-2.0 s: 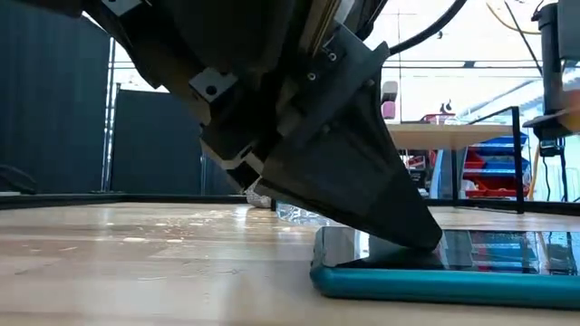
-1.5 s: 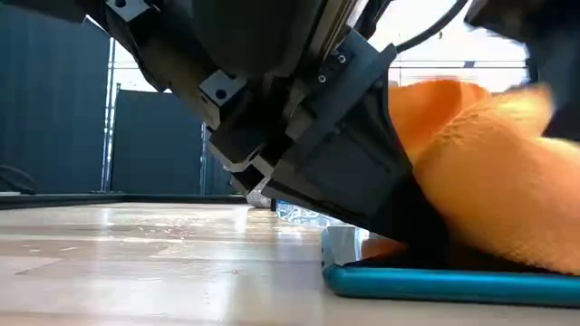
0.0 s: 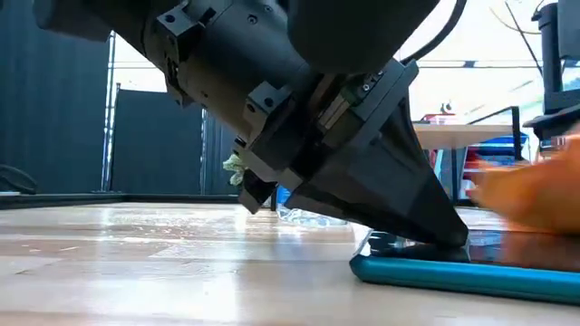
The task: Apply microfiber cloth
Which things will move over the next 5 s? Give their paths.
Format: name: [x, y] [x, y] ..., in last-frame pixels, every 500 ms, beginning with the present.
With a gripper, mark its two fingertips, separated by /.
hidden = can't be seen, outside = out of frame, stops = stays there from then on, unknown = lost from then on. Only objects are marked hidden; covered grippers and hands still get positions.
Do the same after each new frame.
teal smartphone: [493, 262] [492, 262] [499, 262] [503, 262] [504, 262] [505, 262] [508, 261] [511, 260] [500, 259] [488, 259] [488, 259]
orange microfiber cloth: [546, 187] [512, 86] hidden hidden hidden hidden hidden hidden hidden hidden hidden
left gripper: [463, 242]/[449, 239] [462, 242]/[449, 239] [469, 242]/[454, 239] [473, 242]/[458, 239] [474, 242]/[458, 239] [474, 241]/[458, 239] [471, 240]/[456, 237] [469, 238]/[455, 236] [442, 189]/[429, 192] [416, 138]/[405, 144] [418, 137]/[406, 144]

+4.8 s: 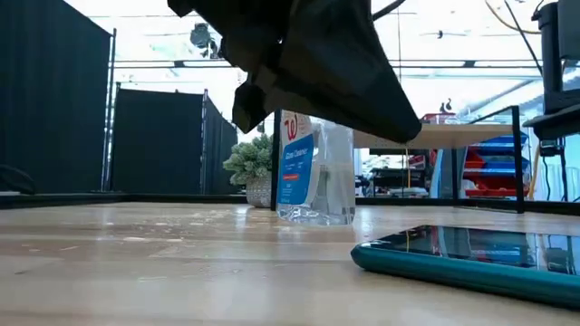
teal smartphone: [488, 259] [488, 259] [488, 259] [488, 259] [491, 260] [509, 237] [531, 206] [538, 161] [512, 127] [481, 147] [473, 175]
left gripper: [418, 132]/[407, 139] [420, 145]/[405, 153] [415, 168]/[394, 178] [411, 192]/[384, 202] [408, 235]/[378, 241] [431, 234]/[395, 244] [461, 220]/[418, 236] [423, 162]/[387, 180] [362, 77]/[343, 97] [395, 57]/[375, 84] [392, 51]/[373, 80]
right gripper: outside outside outside outside outside outside outside outside outside [491, 160]/[490, 160] [503, 178]/[493, 171]

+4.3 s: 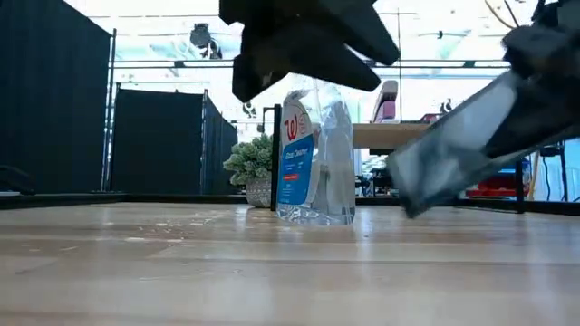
teal smartphone: [485, 136] [476, 164] [467, 191] [460, 214] stops
clear glass cleaner spray bottle: [314, 125] [314, 125] [314, 125] [314, 125] [314, 125] [314, 125] [314, 125] [314, 125] [309, 125] [299, 124] [293, 124]
left gripper: [396, 60]/[376, 86] [393, 54]/[374, 82] [391, 47]/[372, 77] [378, 41]/[361, 71] [323, 34]/[310, 57] [268, 26]/[260, 43] [223, 33]/[218, 44] [221, 96]/[214, 108] [216, 122]/[208, 133] [208, 123]/[200, 134] [201, 125]/[192, 135]
right gripper: [487, 152]/[489, 156] [498, 171]/[492, 166] [509, 190]/[495, 177] [514, 199]/[494, 181] [494, 171]/[482, 159] [473, 144]/[470, 137] [450, 126]/[454, 124] [417, 151]/[420, 148] [409, 166]/[411, 163] [419, 175]/[418, 171] [464, 205]/[459, 201]

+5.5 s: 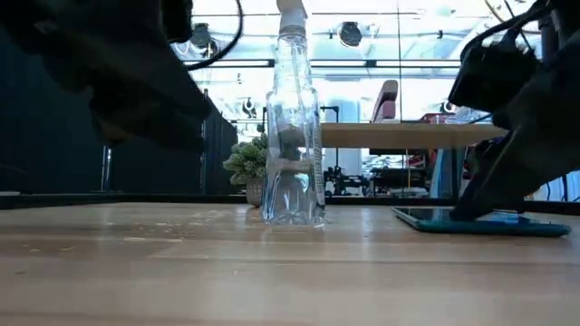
teal smartphone: [478, 221] [485, 236] [492, 237] [507, 219] [517, 168] [482, 98] [447, 29] [432, 1] [417, 0] hidden hidden
left gripper: [208, 110]/[203, 149] [342, 76]/[314, 125] [442, 191]/[391, 213] [472, 223]/[418, 239] [487, 214]/[421, 235] outside outside outside outside outside outside
right gripper: [456, 217]/[450, 215] outside outside [556, 218]/[526, 176] [550, 205]/[517, 155] outside outside outside outside outside outside

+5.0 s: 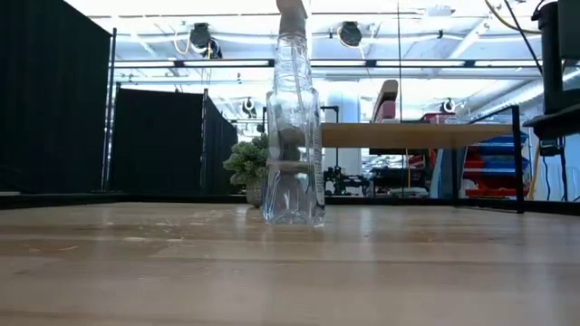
teal smartphone: hidden hidden [207, 31] [212, 69] [218, 107] [221, 138] [217, 139] [214, 140] [193, 134] [162, 122] [165, 101]
clear glass cleaner spray bottle: [293, 124] [293, 124] [293, 124] [304, 122] [316, 121] [330, 119] [350, 116] [371, 113] stops
left gripper: outside outside [199, 7]/[196, 4] [208, 45]/[204, 42] [218, 84]/[211, 81] [223, 113]/[216, 111] [214, 108]/[208, 106] [205, 103]/[200, 102] [185, 92]/[181, 93] [157, 77]/[155, 81] [157, 62]/[155, 65]
right gripper: outside outside [369, 111]/[365, 94] [369, 119]/[367, 105] [369, 128]/[370, 115] [373, 135]/[374, 124] [389, 138]/[389, 126] [406, 142]/[404, 129] [421, 132]/[424, 105] [435, 113]/[448, 65] [446, 87]/[462, 50]

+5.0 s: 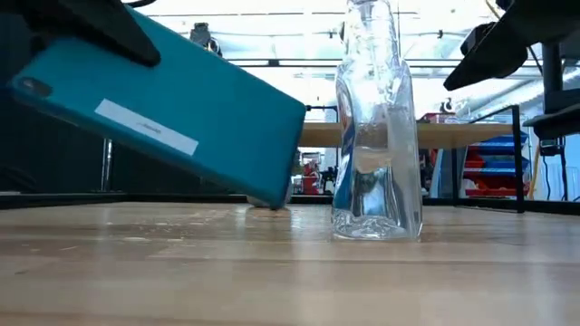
teal smartphone: [165, 101] [174, 97] [188, 97] [212, 93] [251, 94] [275, 77] [298, 60] [333, 20] [324, 32] [240, 34] [138, 53]
clear glass cleaner spray bottle: [375, 112] [375, 112] [375, 112] [375, 112] [357, 113] [351, 114] [345, 115] [337, 113] [332, 115] stops
left gripper: [157, 62]/[155, 65] [163, 60]/[162, 64] [176, 65]/[173, 69] [199, 69]/[196, 71] [238, 72]/[234, 72] [262, 58]/[257, 58] [285, 43]/[280, 44] [305, 2]/[300, 4] [301, 13]/[295, 16] [226, 11]/[222, 13] [133, 22]/[131, 23]
right gripper: [446, 87]/[462, 50] [440, 86]/[459, 48] [432, 79]/[456, 42] [399, 5]/[403, 2] [367, 27]/[362, 2] [360, 25]/[359, 13] [353, 22]/[356, 23] [344, 16]/[350, 20] [344, 22]/[347, 7] [428, 17]/[430, 3] [507, 33]/[507, 5]

